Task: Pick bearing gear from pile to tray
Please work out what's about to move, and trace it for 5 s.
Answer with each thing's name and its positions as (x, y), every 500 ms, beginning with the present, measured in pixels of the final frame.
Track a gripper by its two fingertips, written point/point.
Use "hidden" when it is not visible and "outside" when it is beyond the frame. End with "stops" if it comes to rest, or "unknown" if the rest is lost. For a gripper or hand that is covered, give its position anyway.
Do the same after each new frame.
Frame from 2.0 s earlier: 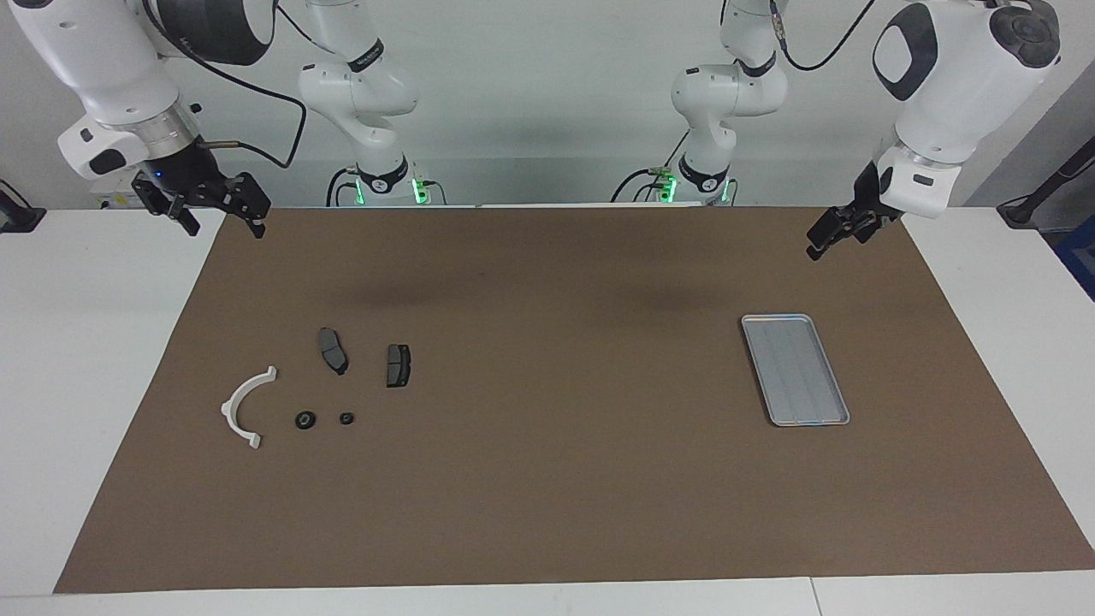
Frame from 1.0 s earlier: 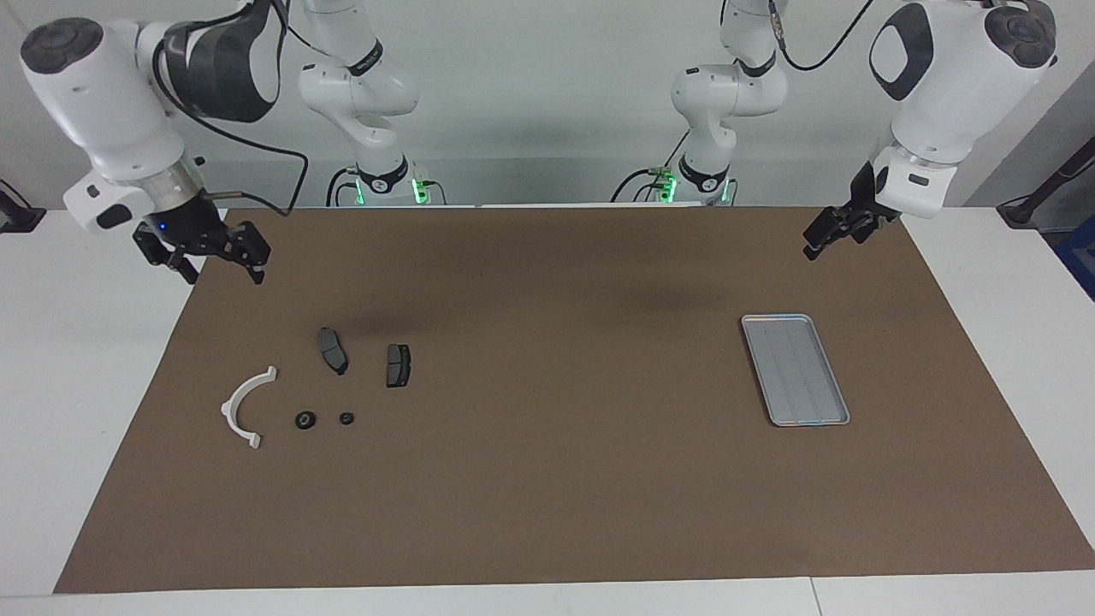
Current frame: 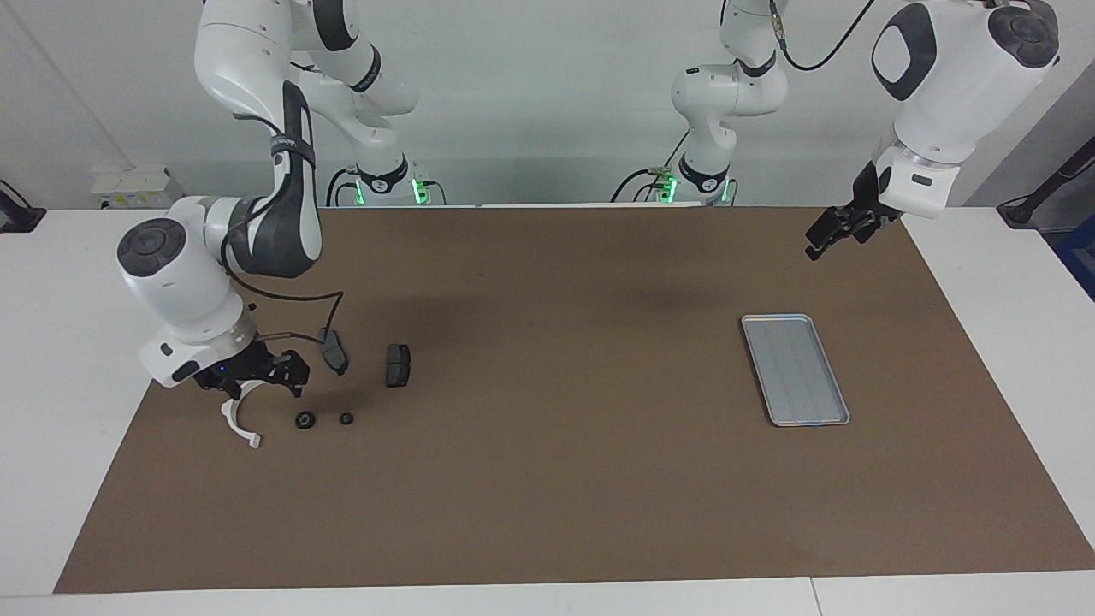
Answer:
larger black bearing gear: (305, 419) (305, 419) (305, 419) (305, 419) (305, 419) (305, 419) (333, 389) (414, 344) (523, 322) (542, 328) (554, 339)
robot's left gripper: (816, 254)/(860, 238) (817, 254)/(860, 238) (817, 254)/(860, 238) (818, 255)/(862, 238) (818, 255)/(861, 239) (819, 256)/(862, 240) (818, 256)/(861, 240) (817, 257)/(859, 241) (815, 258)/(858, 241) (807, 266)/(848, 249) (778, 283)/(818, 265)
robot's right gripper: (250, 404)/(305, 401) (269, 415)/(320, 412) (271, 416)/(323, 413) (275, 419)/(325, 415) (279, 421)/(326, 417) (295, 422)/(314, 421) (301, 397)/(322, 396) (449, 325)/(469, 328) (513, 325)/(532, 327) (532, 331)/(550, 332) (546, 343)/(563, 344)

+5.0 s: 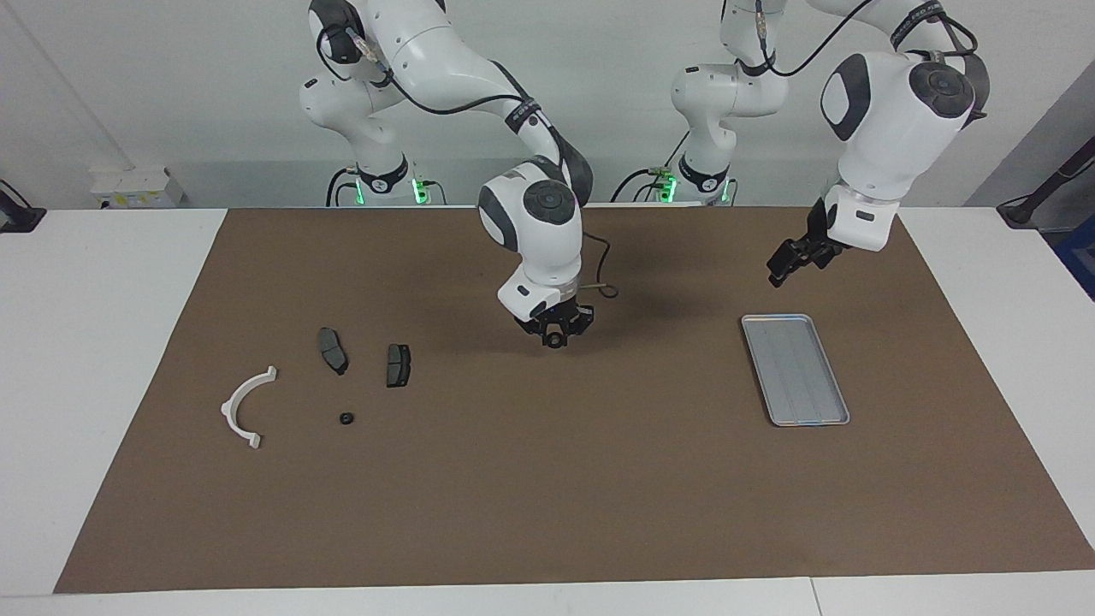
robot's left gripper: (778, 282)/(819, 265) (755, 292)/(795, 273) (738, 302)/(777, 282) (705, 316)/(744, 295) (651, 326)/(690, 305) (569, 369)/(607, 345) (537, 367)/(575, 346) (534, 367)/(570, 346) (534, 368)/(568, 348) (533, 367)/(563, 349) (536, 364)/(556, 353)
robot's right gripper: (546, 343)/(563, 343) (544, 352)/(561, 352) (541, 356)/(558, 356) (513, 358)/(555, 361) (381, 389)/(430, 385) (318, 406)/(367, 399) (323, 413)/(371, 406) (311, 418)/(358, 410) (317, 423)/(362, 415) (326, 425)/(367, 417) (337, 425)/(357, 421)

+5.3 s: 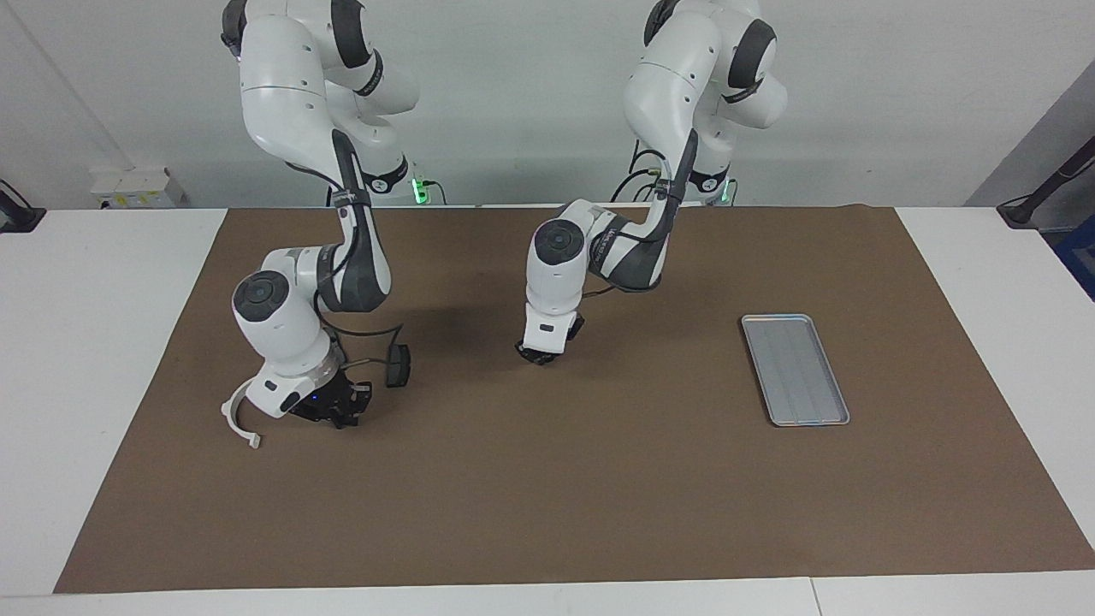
larger black bearing gear: (546, 352) (584, 349) (665, 331) (742, 326) (771, 332) stops
smaller black bearing gear: (346, 418) (342, 415) (408, 386) (520, 343) (574, 344) (569, 353) stops
robot's left gripper: (539, 362)/(553, 354) (574, 358)/(587, 348) (674, 335)/(688, 327) (754, 330)/(769, 326) (770, 338)/(785, 335) (766, 339)/(780, 336) (763, 340)/(777, 336) (761, 341)/(778, 337) (759, 344)/(786, 336) (698, 349)/(732, 334) (618, 358)/(656, 337)
robot's right gripper: (340, 424)/(353, 422) (332, 425)/(345, 423) (392, 391)/(407, 389) (523, 341)/(537, 342) (573, 349)/(585, 350) (562, 362)/(573, 363) (550, 361)/(577, 364) (478, 367)/(532, 370) (343, 384)/(405, 377) (253, 318)/(318, 315) (237, 251)/(303, 246)

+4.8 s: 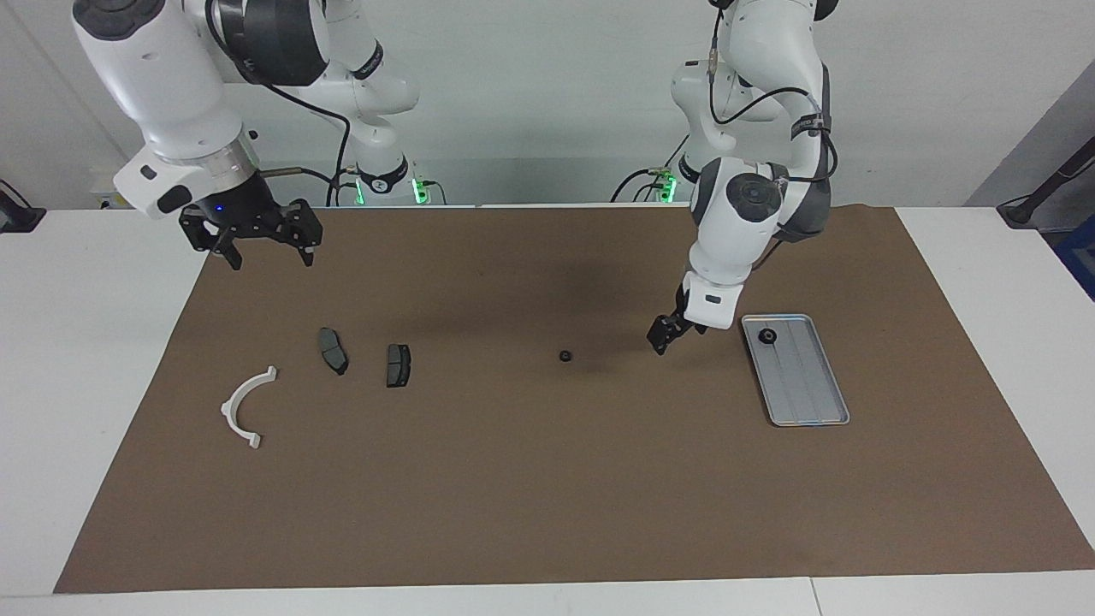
smaller black bearing gear: (565, 356) (565, 356) hidden hidden hidden hidden hidden hidden (692, 335) (774, 328) (799, 332)
robot's left gripper: (659, 352)/(696, 333) (568, 371)/(606, 349) (548, 372)/(587, 352) (547, 372)/(583, 353) (550, 368)/(577, 353) (551, 366)/(573, 354) (555, 363)/(565, 357) (593, 360)/(603, 355) (704, 338)/(714, 334) (778, 331)/(789, 329) (801, 338)/(811, 336)
robot's right gripper: (240, 265)/(306, 262) (230, 254)/(295, 249) (225, 270)/(288, 267) (221, 269)/(284, 267) (215, 270)/(278, 268) (213, 270)/(277, 268) (213, 270)/(276, 268) (213, 270)/(276, 268) (213, 270)/(276, 268) (222, 262)/(284, 260) (223, 261)/(284, 259)

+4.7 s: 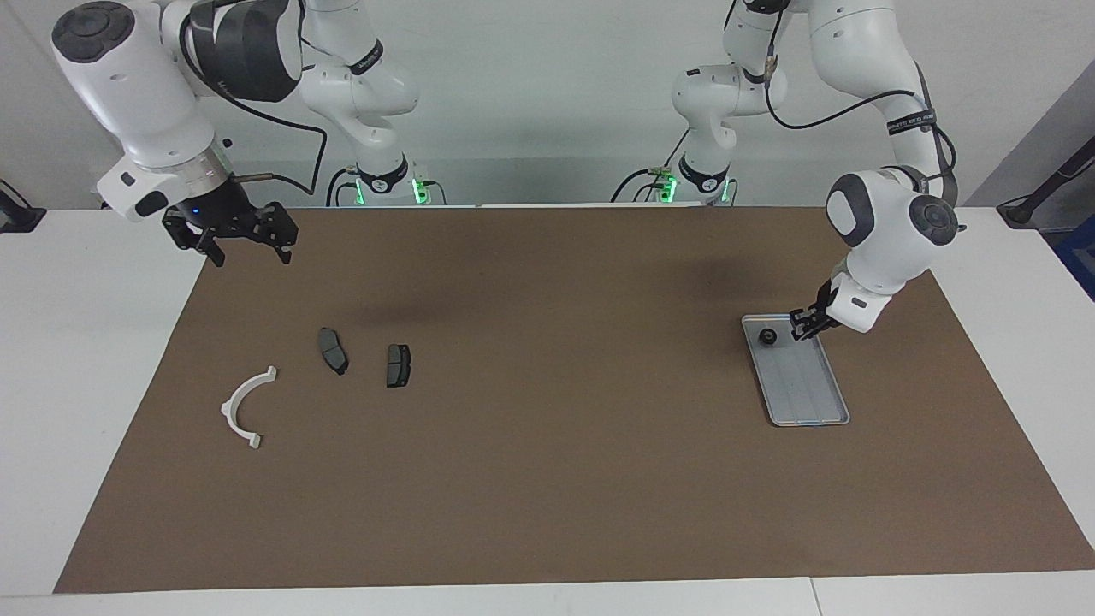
robot's left gripper: (797, 338)/(807, 336) (799, 336)/(809, 334) (797, 337)/(806, 335) (792, 340)/(801, 338) (791, 340)/(800, 337) (788, 340)/(801, 336) (791, 339)/(818, 331) (818, 301)/(860, 291) (844, 247)/(890, 237) (836, 236)/(883, 227) (828, 254)/(876, 245)

